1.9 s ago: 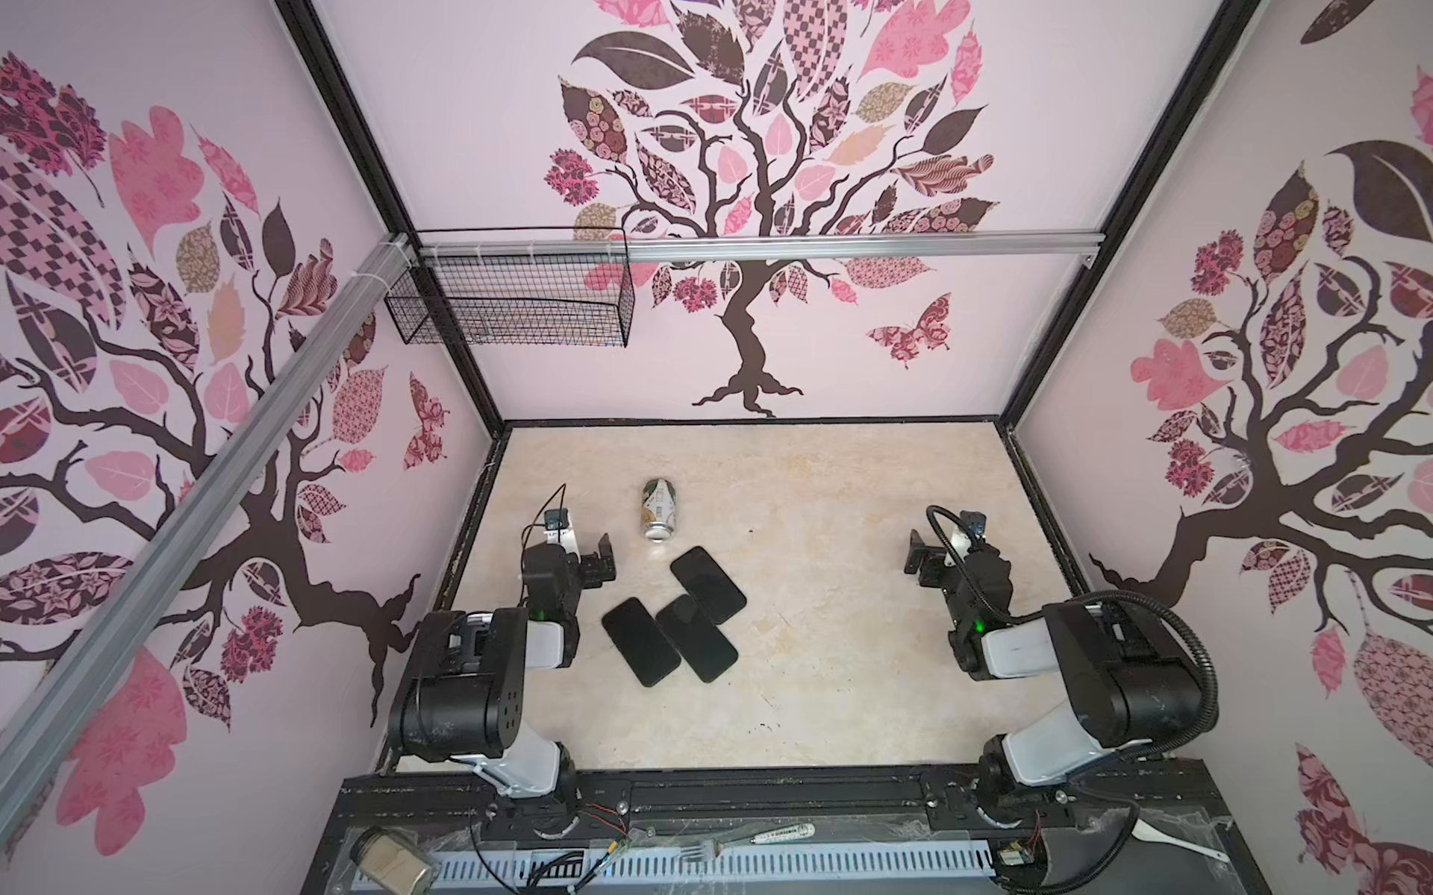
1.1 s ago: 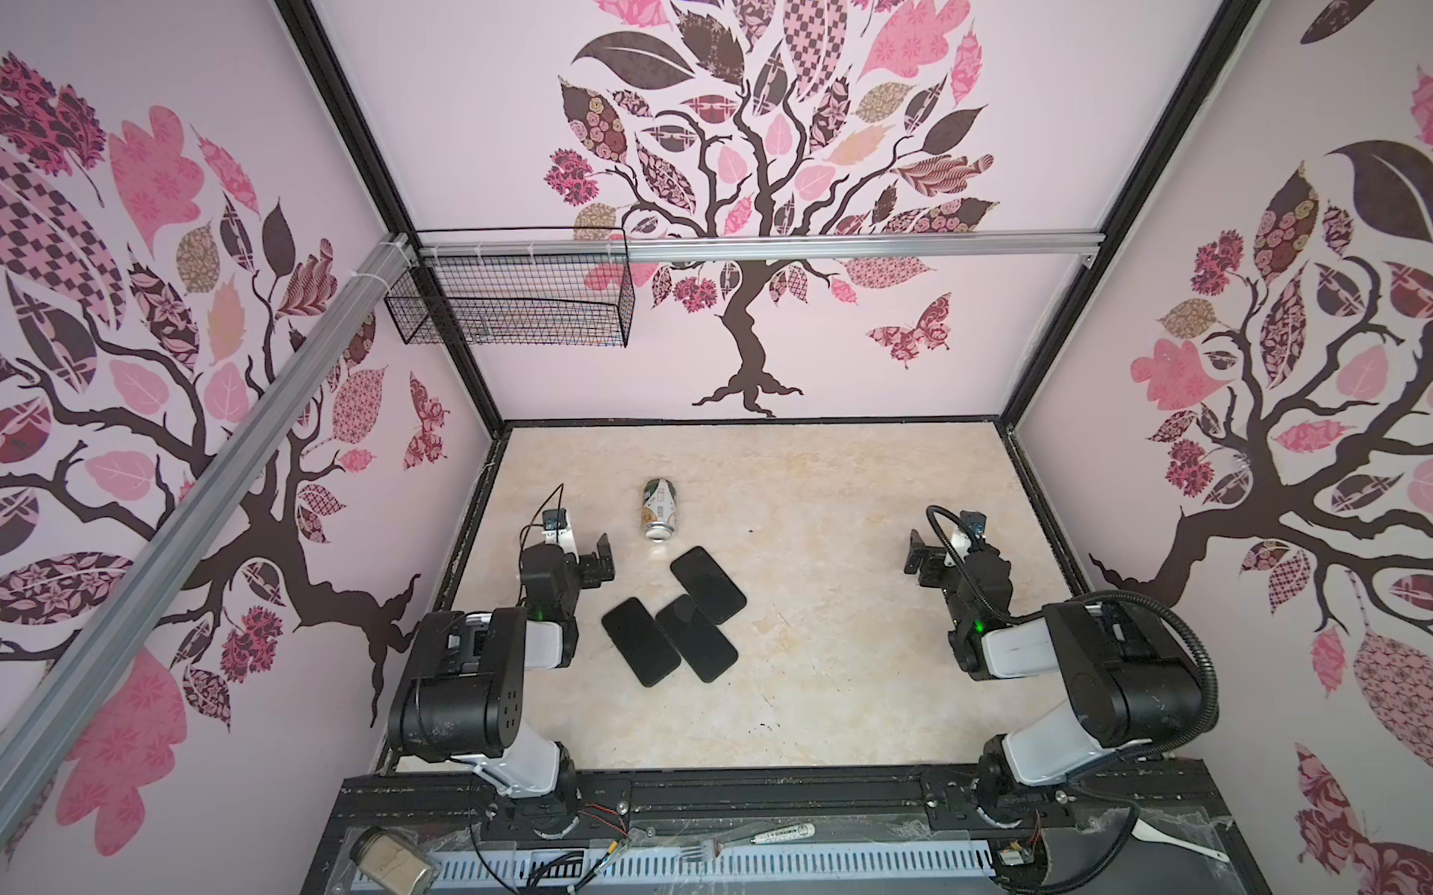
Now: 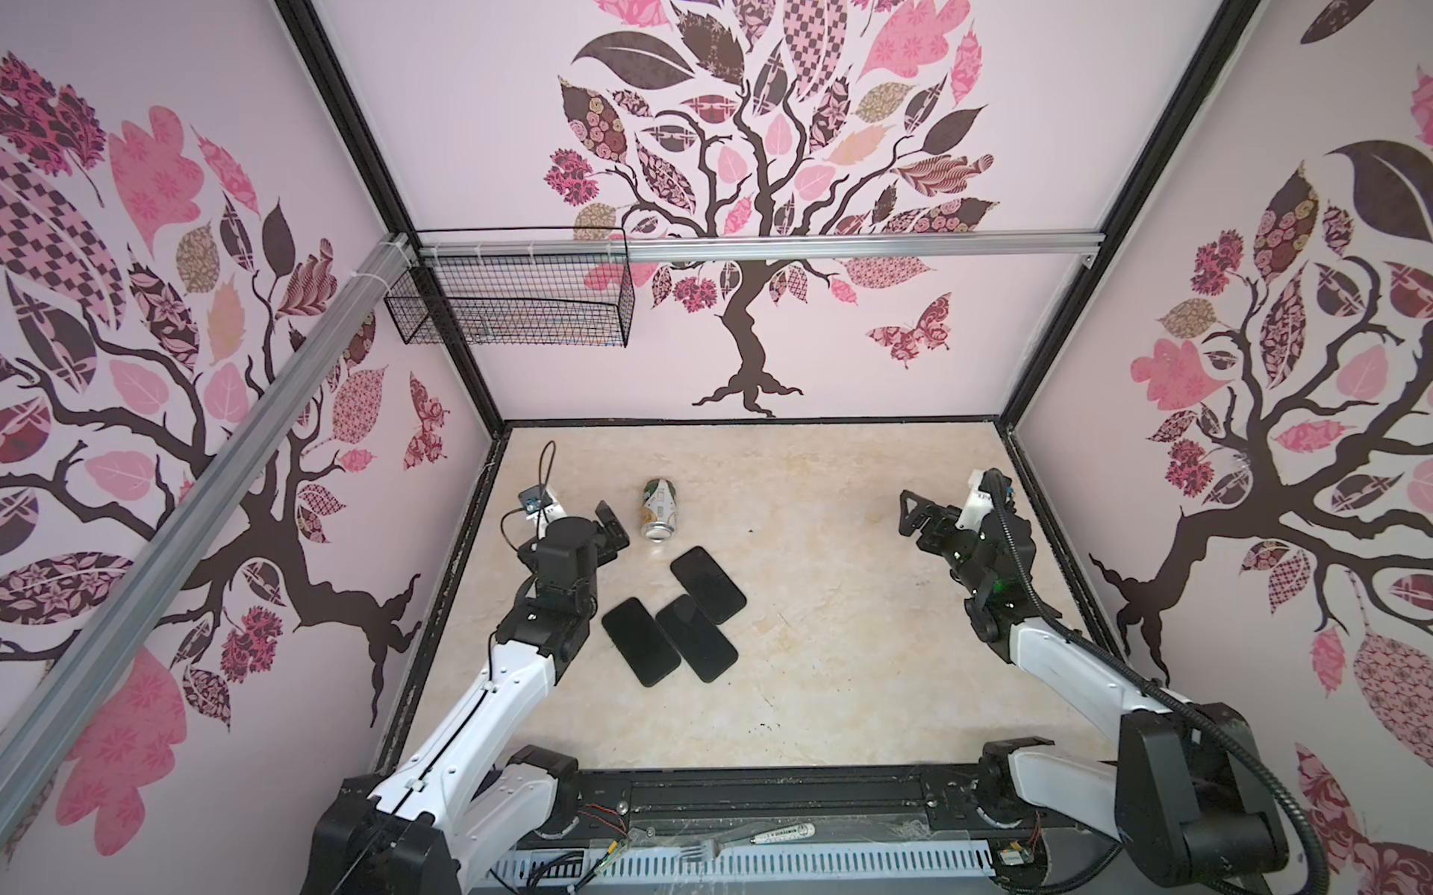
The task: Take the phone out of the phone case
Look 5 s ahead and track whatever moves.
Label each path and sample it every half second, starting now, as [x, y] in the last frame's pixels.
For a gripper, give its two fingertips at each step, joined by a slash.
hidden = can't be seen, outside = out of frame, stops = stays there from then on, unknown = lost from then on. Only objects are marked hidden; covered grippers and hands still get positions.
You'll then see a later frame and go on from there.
black phone in dark case: [708, 584] [708, 584] [708, 584] [708, 584] [708, 584] [716, 584] [758, 590] [807, 606] [824, 613] stops
robot's left gripper: [553, 530]/[607, 505] [661, 588]/[718, 583] [614, 603]/[664, 580] [584, 619]/[625, 583] [588, 619]/[626, 582] [588, 618]/[628, 583] [618, 603]/[665, 580] [686, 610]/[730, 605] [764, 635]/[801, 637] [797, 638]/[820, 642] [808, 641]/[812, 641]
robot's right gripper: [901, 494]/[944, 508] [808, 571]/[853, 567] [725, 600]/[770, 581] [677, 576]/[721, 553] [670, 580]/[712, 554] [681, 580]/[715, 560] [741, 580]/[776, 567] [793, 592]/[830, 598] [812, 577]/[840, 601] [814, 588]/[836, 618] [819, 585]/[838, 618]

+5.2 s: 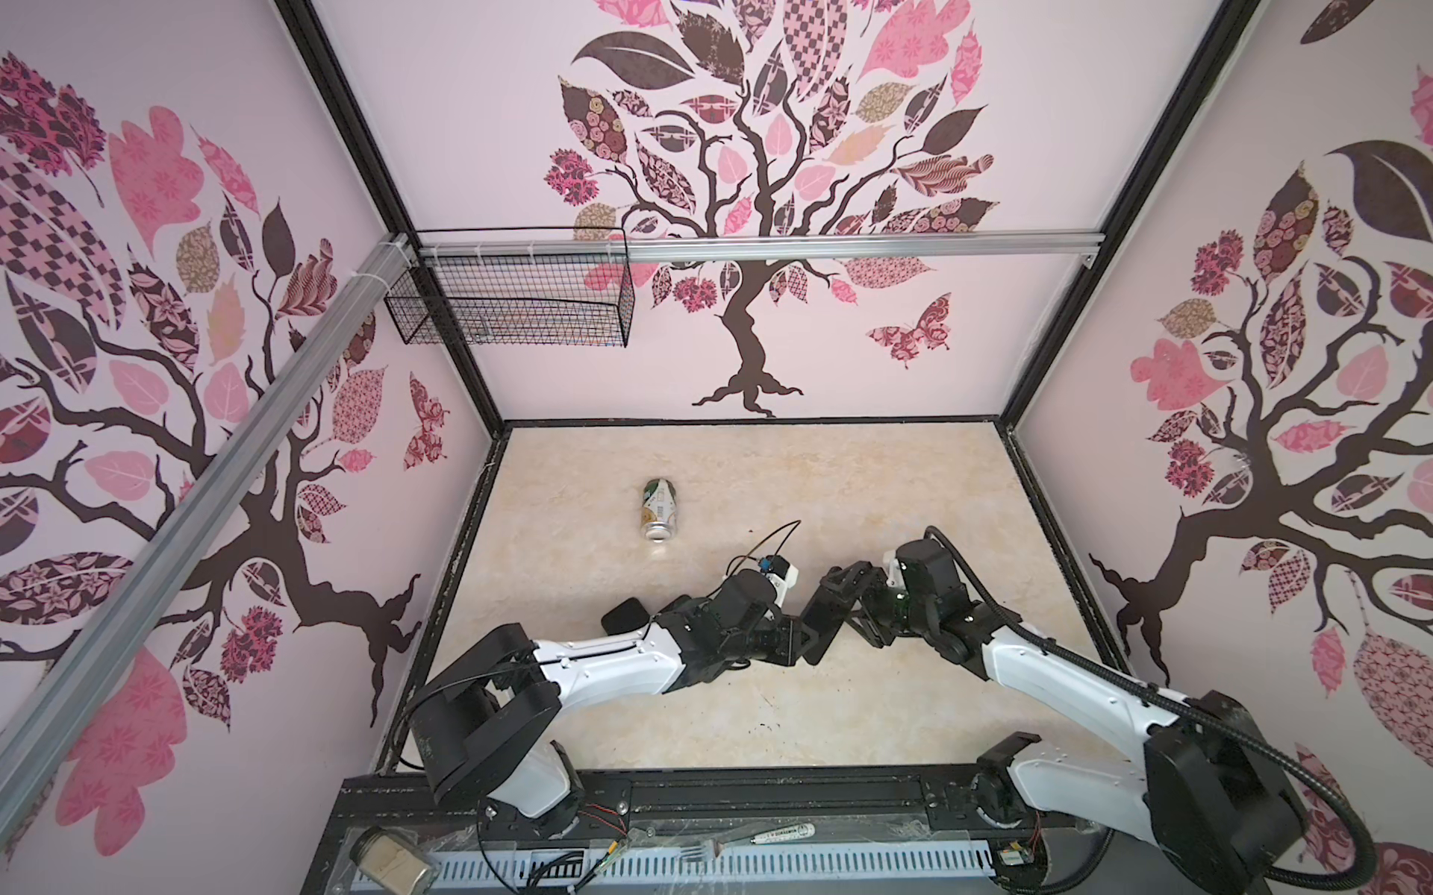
black phone in dark case: [824, 615] [797, 575] [774, 551] [768, 550] [772, 559] [796, 582] [804, 592] stops
robot's left gripper: [811, 637]/[815, 638] [785, 598]/[790, 599] [765, 575]/[769, 575] [760, 579]/[764, 581] [747, 585]/[752, 587] [775, 606]/[778, 610] [775, 611]/[777, 616] [778, 620]/[781, 625] stops
robot's right gripper: [824, 581]/[843, 613] [845, 531]/[879, 544] [824, 551]/[849, 541] [827, 538]/[841, 525] [827, 521]/[835, 511] [815, 540]/[823, 519] [820, 549]/[820, 531] [819, 548]/[817, 536] stops

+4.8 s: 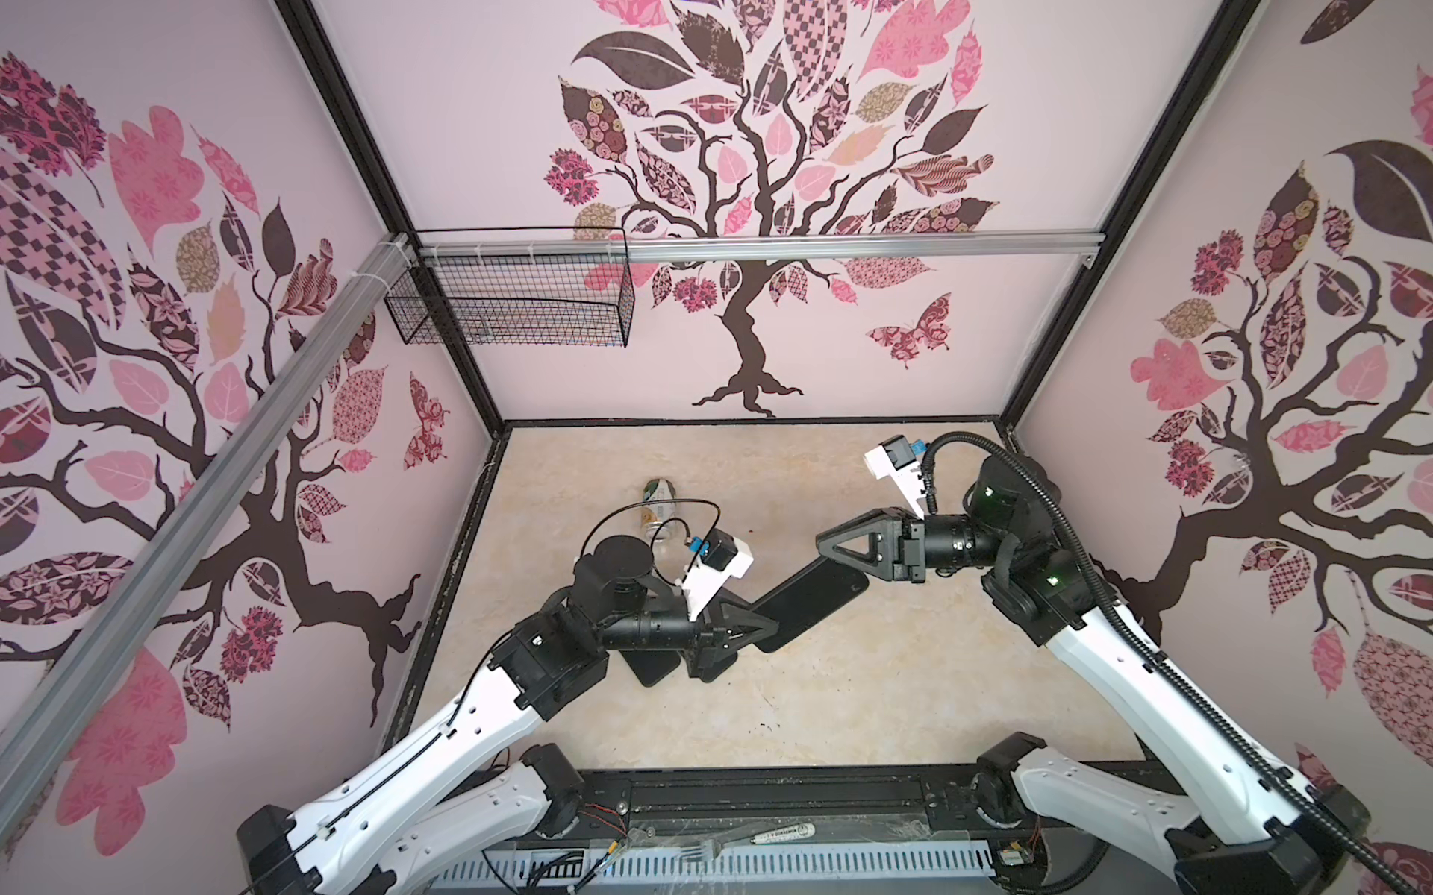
black phone in dark case: [804, 602] [803, 603] [800, 604] [795, 604] [788, 603] [779, 585] [779, 554] [783, 540] [786, 539] stops
robot's left gripper: [774, 622]/[776, 627] [775, 623]/[776, 628] [764, 621]/[767, 626] [757, 613]/[759, 620] [761, 613]/[762, 620] [751, 611]/[753, 618] [756, 576]/[759, 582] [769, 577]/[771, 582] [772, 573]/[774, 579] [773, 575]/[775, 581] [778, 583]/[780, 589]
robot's right gripper: [819, 548]/[817, 543] [820, 548]/[818, 545] [815, 556]/[814, 554] [813, 555]/[812, 554] [810, 553]/[811, 553] [853, 543]/[860, 520] [829, 579]/[827, 537] [801, 605]/[791, 562] [794, 601]/[786, 571] stops

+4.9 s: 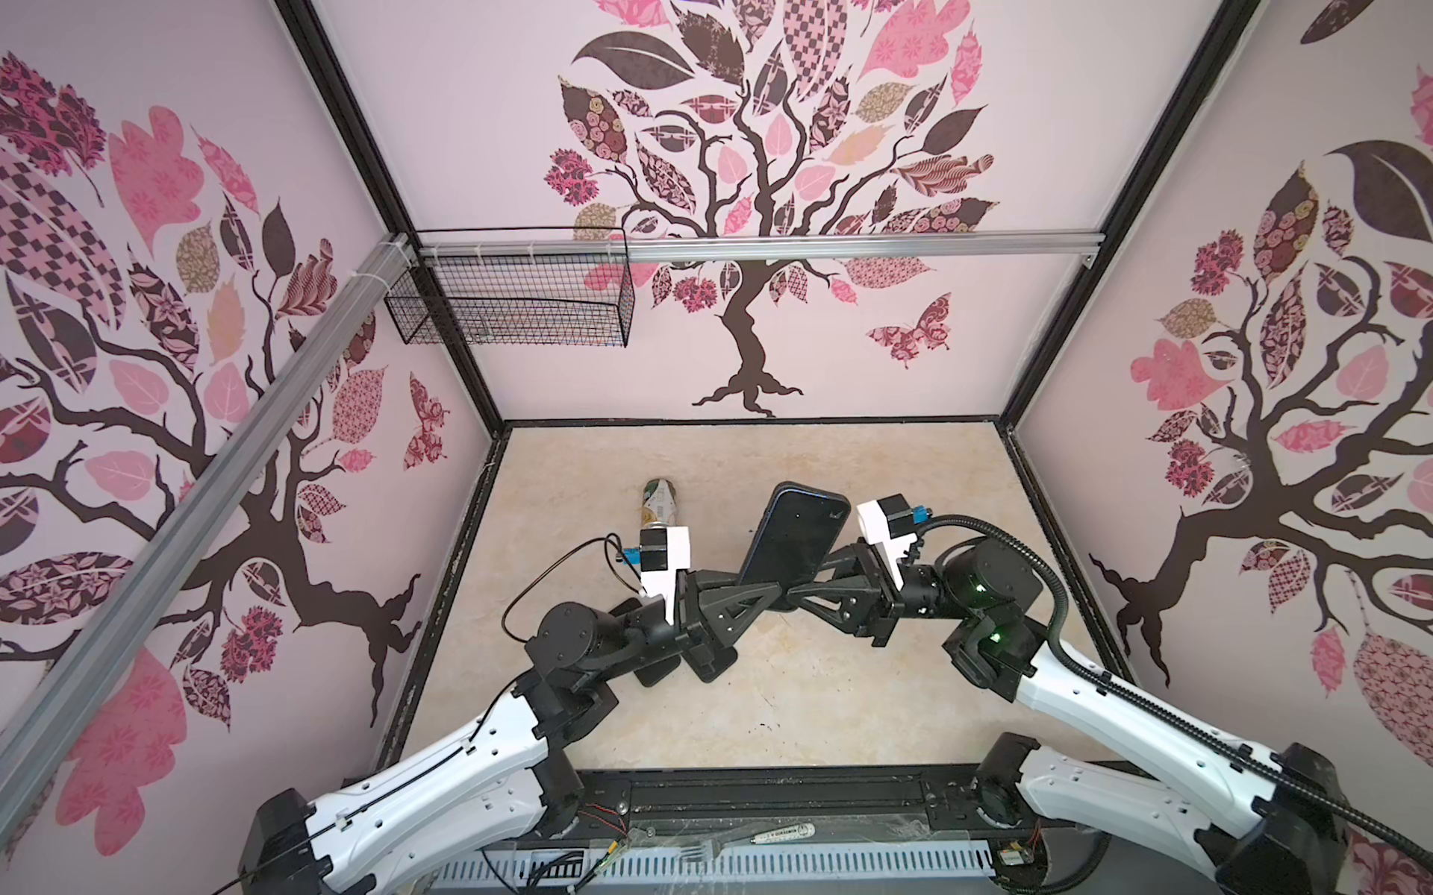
black phone in dark case: [793, 546] [793, 546] [807, 540] [829, 508] [814, 517] [784, 541] stops
robot's left gripper: [777, 582]/[779, 588] [780, 583]/[781, 589] [766, 566]/[778, 605] [722, 550]/[750, 597] [726, 513]/[754, 557] [742, 511]/[760, 552] stops
robot's right gripper: [788, 595]/[783, 580] [786, 593]/[784, 585] [791, 588]/[790, 581] [817, 548]/[820, 542] [804, 556]/[807, 549] [793, 566]/[796, 558] stops

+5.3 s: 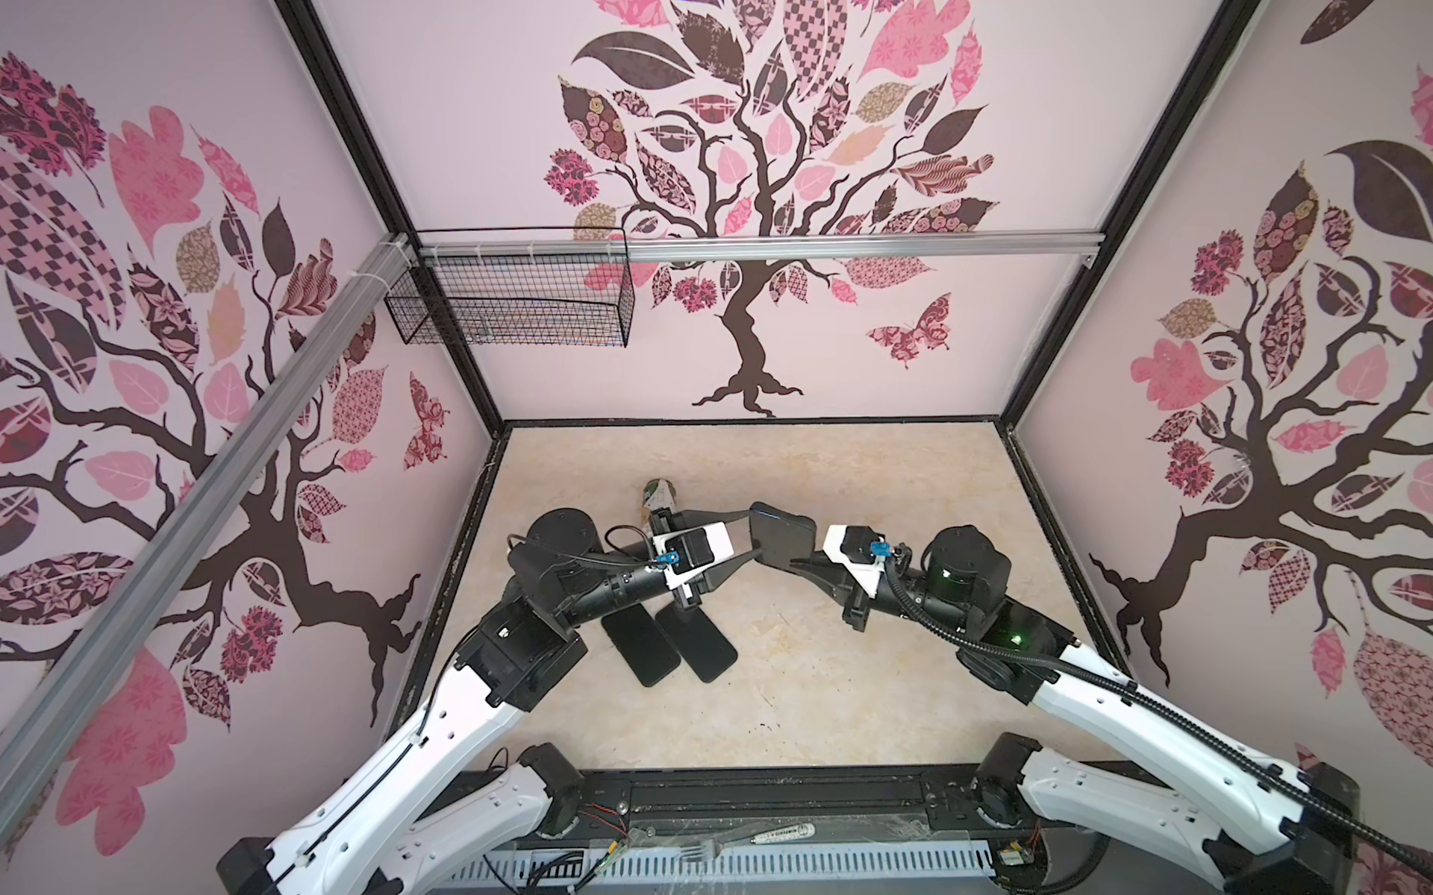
black phone in dark case: [781, 537] [784, 539] [784, 539] [784, 540] [784, 543] [783, 543] [780, 552] [777, 561] [780, 571] [789, 574] [804, 552]
robot's left gripper: [752, 514]/[764, 548] [752, 515]/[764, 549] [751, 515]/[763, 548] [751, 515]/[763, 548] [751, 515]/[763, 548] [747, 514]/[759, 547] [752, 517]/[764, 549] [765, 528]/[773, 555] [766, 544]/[772, 569] [767, 568]/[770, 591] [750, 565]/[757, 595]

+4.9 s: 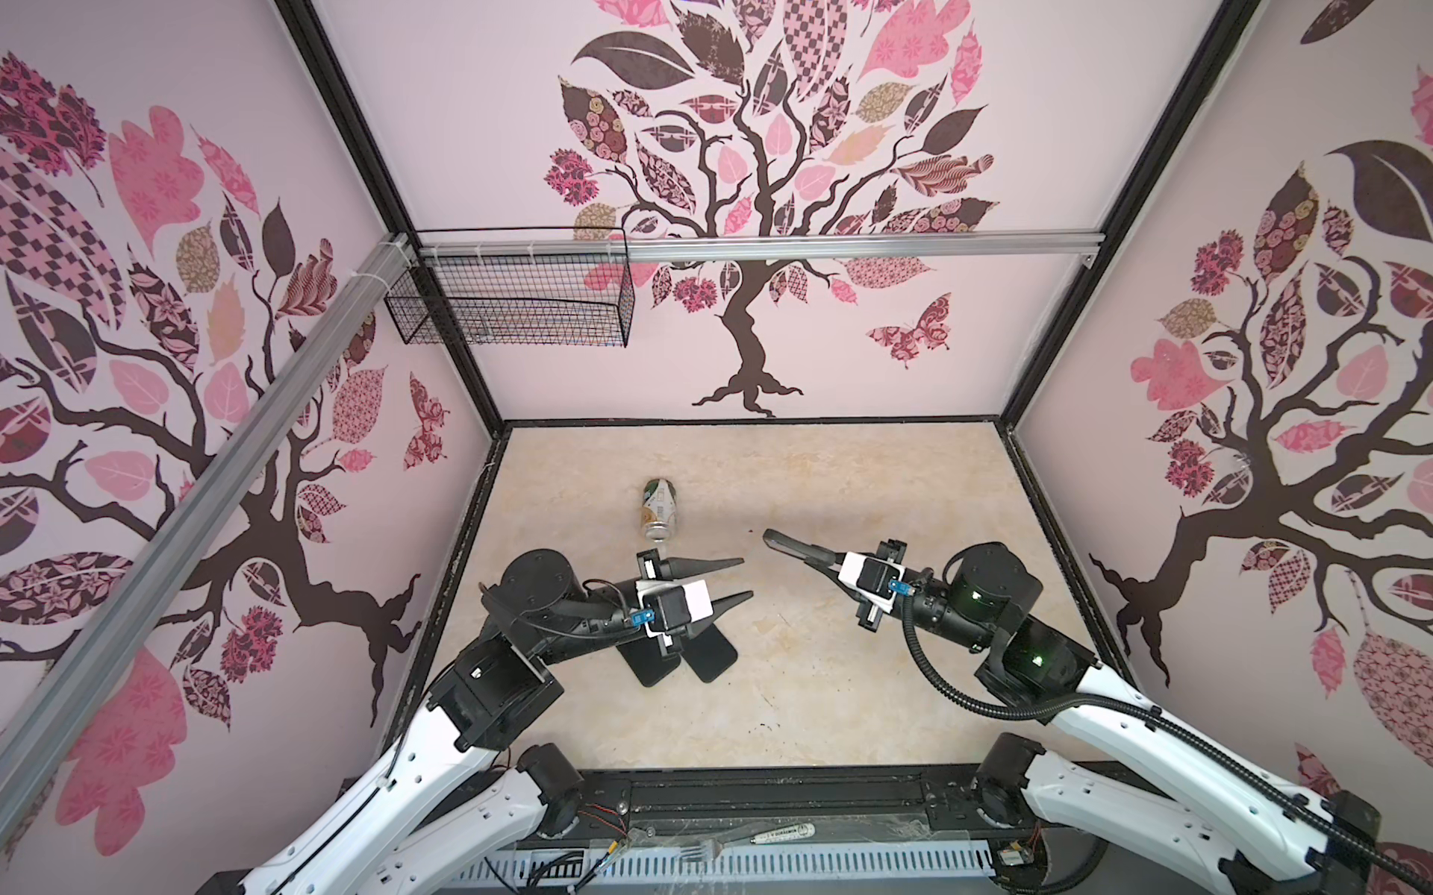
black phone in dark case: [804, 553] [806, 548] [804, 539] [804, 537] [804, 536] [803, 537] [802, 541] [800, 548] [809, 528] [822, 503] [813, 518]
robot's left gripper: [746, 563]/[754, 593] [761, 543]/[770, 570] [770, 525]/[780, 551] [771, 527]/[781, 552] [769, 522]/[780, 548] [768, 521]/[779, 546] [765, 517]/[776, 542] [773, 524]/[783, 549] [718, 474]/[754, 531] [702, 451]/[747, 476] [748, 464]/[777, 488]
robot's right gripper: [806, 561]/[809, 553] [805, 554]/[808, 546] [799, 549]/[802, 541] [801, 544]/[805, 536] [801, 543]/[805, 536] [801, 544]/[804, 536] [800, 546]/[804, 538] [797, 555]/[800, 546] [815, 532]/[819, 525] [813, 538]/[816, 531] [802, 546]/[804, 539]

